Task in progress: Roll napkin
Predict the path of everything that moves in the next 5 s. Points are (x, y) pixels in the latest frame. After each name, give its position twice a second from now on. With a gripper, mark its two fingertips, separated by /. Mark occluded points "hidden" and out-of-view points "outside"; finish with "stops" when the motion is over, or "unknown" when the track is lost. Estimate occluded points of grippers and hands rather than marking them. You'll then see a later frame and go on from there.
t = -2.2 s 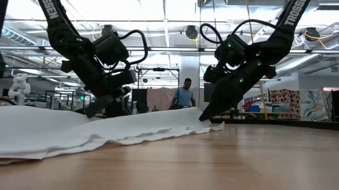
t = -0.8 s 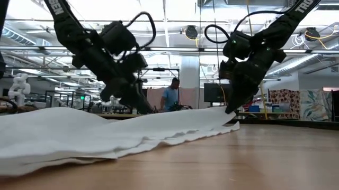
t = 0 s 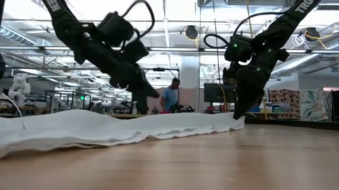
white cloth napkin: (109, 128) (120, 126) (124, 125) (127, 123) stops
robot's left gripper: (159, 97)/(158, 97) (135, 130)/(134, 131) (137, 125)/(136, 126) (140, 115)/(139, 115) (136, 114)/(135, 114) (135, 113)/(135, 113) (135, 112)/(135, 113) (134, 113)/(134, 114) (134, 113)/(134, 114) (135, 112)/(135, 113) (135, 106)/(136, 107)
robot's right gripper: (234, 119)/(234, 119) (234, 119)/(234, 119) (228, 96)/(228, 97) (204, 98)/(202, 97) (181, 125)/(179, 121) (175, 127)/(174, 124) (176, 123)/(176, 123) (178, 123)/(176, 121) (176, 127)/(174, 125) (175, 126)/(175, 126) (175, 122)/(174, 121)

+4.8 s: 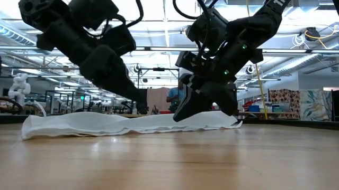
robot's left gripper: (144, 102)/(144, 102) (138, 107)/(138, 108) (140, 116)/(140, 117) (148, 110)/(148, 111) (141, 124)/(142, 126) (142, 131)/(143, 133) (142, 131)/(143, 133) (148, 116)/(149, 117) (156, 112)/(160, 115) (163, 106)/(171, 107) (169, 118)/(175, 121)
robot's right gripper: (174, 119)/(174, 119) (173, 128)/(171, 124) (172, 126)/(172, 126) (173, 122)/(173, 122) (176, 126)/(174, 121) (174, 126)/(172, 121) (173, 129)/(172, 129) (177, 127)/(177, 126) (171, 117)/(171, 117) (174, 117)/(174, 117) (189, 120)/(189, 120)

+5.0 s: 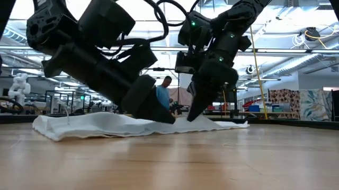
white cloth napkin: (133, 126) (137, 127) (138, 127) (138, 128) (137, 129) (137, 130) (137, 130) (137, 130) (140, 130) stops
robot's left gripper: (169, 118)/(175, 121) (158, 97)/(160, 96) (86, 99)/(70, 99) (74, 135)/(60, 143) (65, 135)/(47, 143) (59, 77)/(46, 75) (77, 89)/(69, 91) (78, 92)/(70, 93) (78, 92)/(70, 93) (63, 130)/(56, 133) (58, 136)/(50, 139)
robot's right gripper: (189, 120)/(189, 120) (200, 124)/(200, 124) (203, 125)/(203, 125) (213, 128)/(213, 128) (220, 129)/(219, 129) (248, 111)/(243, 110) (275, 126)/(270, 122) (273, 130)/(272, 129) (272, 125)/(272, 125) (269, 123)/(269, 123) (267, 123)/(267, 123)

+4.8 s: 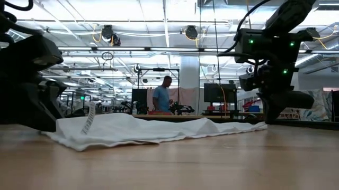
white cloth napkin: (142, 130) (140, 131) (131, 131) (131, 131) (131, 132) (111, 145) (111, 145) (111, 145) (109, 141) (107, 134) (113, 140)
robot's left gripper: (62, 135)/(55, 138) (54, 138)/(44, 140) (67, 88)/(57, 85) (97, 71)/(92, 70) (77, 133)/(72, 135) (55, 119)/(45, 113) (102, 102)/(97, 101) (144, 94)/(144, 94) (138, 125)/(138, 125) (138, 125)/(138, 125) (133, 110)/(133, 110)
robot's right gripper: (268, 122)/(267, 122) (268, 127)/(268, 126) (260, 107)/(259, 102) (211, 91)/(214, 94) (213, 126)/(213, 126) (199, 117)/(199, 117) (196, 104)/(196, 104) (195, 109)/(195, 109) (186, 124)/(186, 124) (181, 95)/(181, 95) (188, 121)/(188, 121)

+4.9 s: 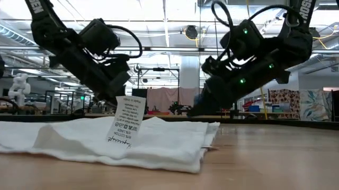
white cloth napkin: (113, 140) (113, 138) (119, 135) (139, 126) (140, 127) (140, 127) (154, 126) (156, 126) (154, 126) (161, 127) (154, 128)
robot's left gripper: (134, 112)/(134, 112) (128, 116)/(128, 116) (124, 131)/(124, 131) (134, 116)/(134, 116) (130, 109)/(130, 109) (88, 124)/(88, 124) (88, 131)/(88, 132) (99, 103)/(99, 103) (124, 119)/(123, 119) (110, 131)/(110, 131) (110, 107)/(110, 107)
robot's right gripper: (186, 116)/(187, 116) (187, 115)/(187, 115) (207, 126)/(207, 126) (216, 130)/(216, 130) (223, 103)/(223, 103) (246, 125)/(246, 125) (266, 128)/(266, 128) (271, 99)/(271, 99) (266, 131)/(266, 131) (262, 135)/(262, 135) (306, 116)/(304, 116)

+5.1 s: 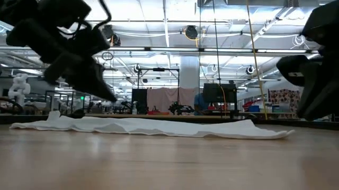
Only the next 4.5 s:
white cloth napkin: (152, 128) (152, 128) (152, 128) (152, 128) (152, 128) (151, 128) (152, 127) (164, 123) (166, 123) (161, 126)
robot's left gripper: (115, 101)/(115, 101) (120, 97)/(120, 97) (121, 97)/(121, 97) (121, 97)/(121, 97) (121, 97)/(121, 97) (121, 97)/(121, 97) (95, 109)/(95, 109) (61, 114)/(47, 120) (41, 125)/(25, 133) (28, 134)/(27, 134)
robot's right gripper: (305, 118)/(300, 116) (302, 133)/(282, 122) (284, 144)/(269, 134) (285, 143)/(274, 136) (292, 142)/(273, 130) (281, 142)/(280, 141) (281, 121)/(281, 121) (276, 84)/(276, 84) (281, 88)/(281, 88) (289, 91)/(289, 91)

